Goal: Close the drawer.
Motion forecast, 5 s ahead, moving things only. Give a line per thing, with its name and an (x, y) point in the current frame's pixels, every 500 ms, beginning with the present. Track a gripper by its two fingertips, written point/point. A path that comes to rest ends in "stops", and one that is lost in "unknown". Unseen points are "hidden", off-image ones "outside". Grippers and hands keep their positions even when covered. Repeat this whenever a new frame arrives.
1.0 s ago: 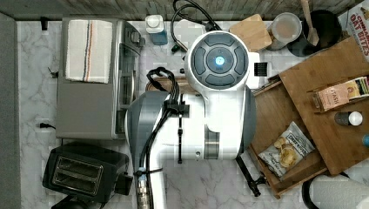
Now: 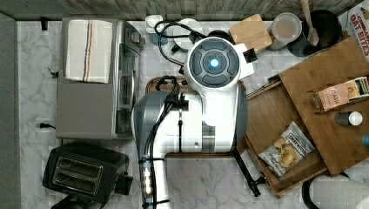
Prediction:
wooden drawer with black handle: (280, 137) (280, 137) (280, 137) (280, 137) (281, 137) (281, 137) (281, 137) (286, 134) (303, 125) (323, 113) (324, 113)
bag of potato chips: (287, 150) (287, 150) (287, 150) (287, 150) (287, 150) (288, 149) (289, 149) (293, 147) (306, 141) hidden hidden
robot gripper: (203, 81)/(205, 87) (200, 99)/(203, 103) (198, 116)/(202, 119) (195, 133)/(200, 136) (205, 140)/(210, 142) (218, 145)/(223, 146) (231, 149)/(236, 150) (242, 147)/(248, 148) (265, 136)/(270, 136) (303, 130)/(309, 130) (301, 132)/(307, 132)

